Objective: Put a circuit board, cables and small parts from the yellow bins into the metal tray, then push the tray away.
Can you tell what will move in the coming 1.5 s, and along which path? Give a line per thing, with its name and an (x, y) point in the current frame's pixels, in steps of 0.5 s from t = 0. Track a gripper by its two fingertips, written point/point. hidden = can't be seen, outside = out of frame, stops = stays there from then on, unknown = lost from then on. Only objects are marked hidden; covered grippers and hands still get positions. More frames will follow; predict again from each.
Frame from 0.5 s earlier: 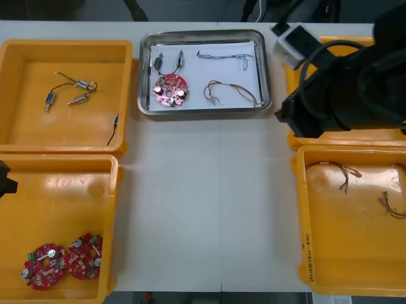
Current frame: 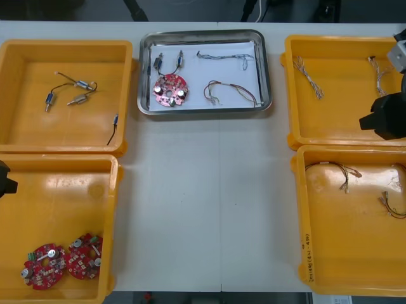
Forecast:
robot's right gripper: (360, 125)/(384, 120) (395, 140)/outside (395, 153)/outside (395, 151)/outside

